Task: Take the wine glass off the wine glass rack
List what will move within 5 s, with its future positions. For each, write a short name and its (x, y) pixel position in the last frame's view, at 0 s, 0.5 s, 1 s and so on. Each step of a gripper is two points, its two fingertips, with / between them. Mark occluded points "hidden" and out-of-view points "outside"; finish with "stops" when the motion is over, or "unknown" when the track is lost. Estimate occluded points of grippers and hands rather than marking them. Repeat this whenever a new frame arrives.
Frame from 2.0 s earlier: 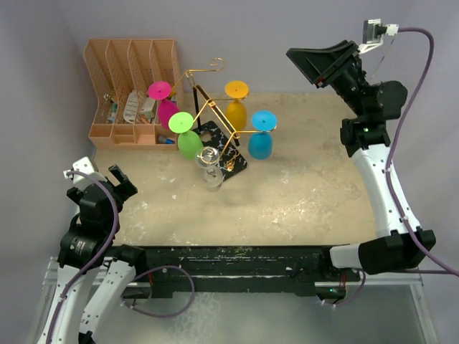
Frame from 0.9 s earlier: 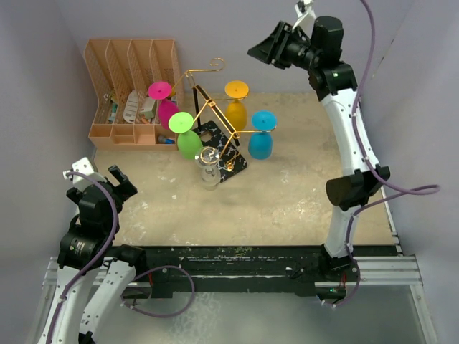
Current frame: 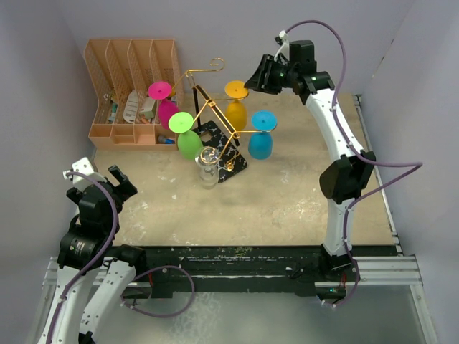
robot's right gripper: (245, 86)/(253, 88) (241, 87)/(247, 88) (242, 87)/(246, 88) (244, 86)/(248, 86) (243, 84)/(247, 85) (243, 84)/(249, 85) (241, 85)/(246, 85) (240, 81)/(245, 82) (243, 82)/(249, 83) (242, 83)/(248, 84) (257, 88)/(267, 88)

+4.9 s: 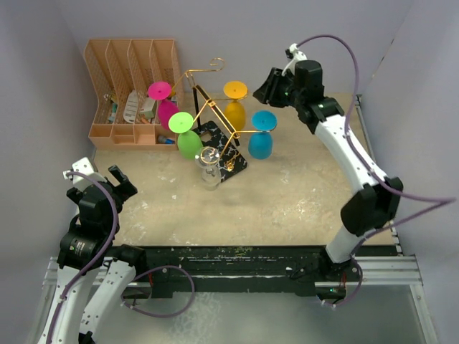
yellow wine glass: (235, 106) (235, 106) (235, 106) (235, 106) (235, 106) (235, 106) (236, 106) (237, 106) (243, 106) (244, 108) (244, 110)
robot's left gripper: (99, 190)/(125, 176) (100, 189)/(126, 176) (116, 154)/(141, 144) (195, 72)/(210, 65) (225, 80)/(237, 74) (221, 89)/(232, 85) (225, 90)/(234, 86) (226, 91)/(233, 88) (231, 91)/(233, 91) (232, 89)/(239, 86) (234, 90)/(237, 88)
robot's right gripper: (255, 94)/(263, 95) (257, 105)/(268, 106) (285, 111)/(299, 112) (305, 129)/(317, 130) (305, 134)/(317, 134) (304, 136)/(316, 136) (304, 138)/(316, 138) stops

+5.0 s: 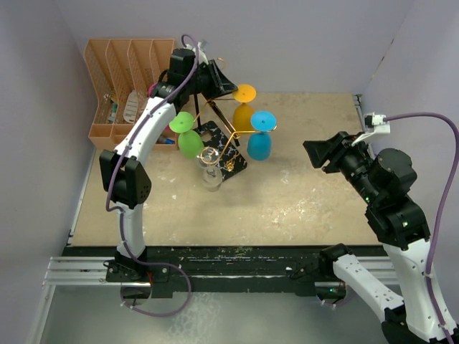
yellow wine glass: (244, 110) (244, 110) (244, 110) (243, 107) (241, 107) (242, 106) (237, 100) (234, 100) (224, 92) (231, 79) (245, 57)
robot's left gripper: (234, 90)/(237, 88) (231, 92)/(238, 88) (232, 95)/(238, 92) (237, 93)/(243, 91) (240, 92)/(246, 89) (240, 94)/(246, 91) (243, 92)/(243, 92) (241, 94)/(241, 94) (224, 86)/(224, 86) (234, 73)/(234, 73) (243, 58)/(243, 58)

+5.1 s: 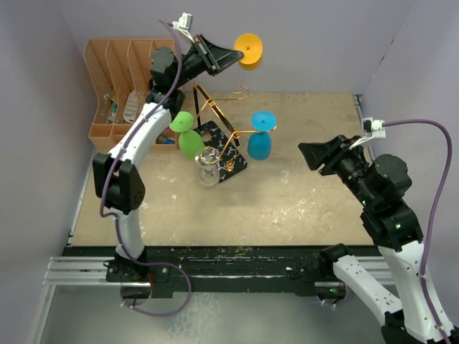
yellow wine glass: (249, 52) (205, 75) (183, 162) (195, 175) (200, 169) (214, 132) (282, 66) (320, 84) (313, 141) (315, 145) (315, 145)
robot's left gripper: (242, 53)/(242, 53) (172, 109)/(172, 109) (151, 211)/(151, 211) (163, 215)/(163, 215) (171, 203)/(171, 203) (177, 173)/(175, 198) (153, 171)/(162, 189) (170, 130)/(183, 133) (181, 130)/(195, 133) (186, 126)/(201, 131) (215, 117)/(226, 116)
robot's right gripper: (300, 143)/(310, 143) (270, 137)/(276, 131) (248, 133)/(237, 115) (236, 148)/(220, 131) (228, 156)/(216, 145) (235, 144)/(235, 144) (282, 23)/(282, 23) (313, 81)/(313, 81) (306, 136)/(307, 136) (312, 123)/(323, 123) (338, 130)/(351, 132)

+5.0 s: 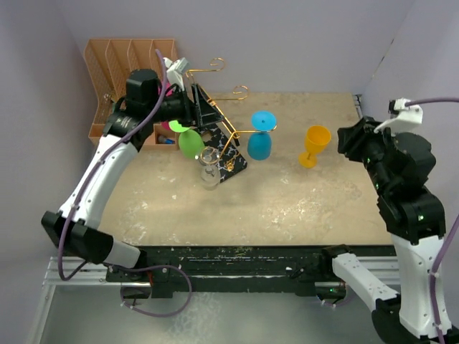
blue wine glass: (260, 135) (260, 135) (260, 135) (260, 135) (260, 135) (260, 131) (265, 127) (269, 129) (265, 135) (247, 119) (257, 106)
robot's left gripper: (213, 117)/(224, 117) (236, 117)/(246, 115) (243, 119)/(253, 116) (249, 118)/(256, 116) (254, 119)/(257, 118) (258, 116)/(258, 116) (264, 110)/(264, 110) (266, 112)/(266, 112) (261, 118)/(261, 118) (243, 103)/(243, 103) (251, 91)/(251, 91)
robot's right gripper: (339, 127)/(352, 130) (330, 142)/(342, 144) (330, 144)/(341, 145) (329, 145)/(340, 146) (328, 145)/(340, 146) (328, 145)/(340, 146) (329, 145)/(340, 146) (330, 146)/(340, 146) (329, 146)/(340, 146) (328, 146)/(339, 146) (326, 145)/(336, 145)

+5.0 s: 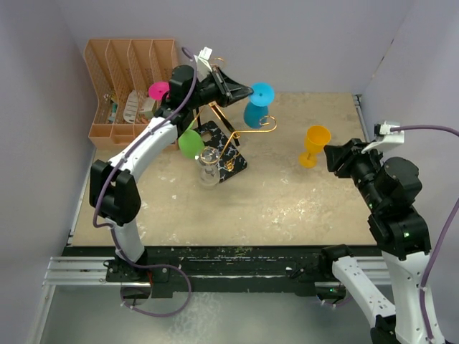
blue wine glass: (258, 105) (261, 103) (231, 131) (233, 138) (233, 137) (242, 120) (317, 23) (353, 89) (359, 122) (347, 134) (339, 138)
robot's left gripper: (252, 90)/(252, 90) (243, 89)/(243, 89) (186, 137)/(186, 137) (190, 141)/(190, 141) (188, 142)/(188, 142) (200, 138)/(188, 147) (148, 145)/(157, 150) (158, 158)/(175, 158) (152, 163)/(171, 164) (144, 168)/(164, 169) (141, 173)/(163, 174)
robot's right gripper: (326, 145)/(336, 145) (304, 144)/(321, 141) (275, 141)/(281, 128) (274, 157)/(267, 137) (266, 153)/(260, 142) (266, 149)/(266, 148) (315, 42)/(315, 42) (349, 96)/(349, 96) (353, 122)/(353, 122) (338, 132)/(338, 132) (334, 130)/(338, 131)

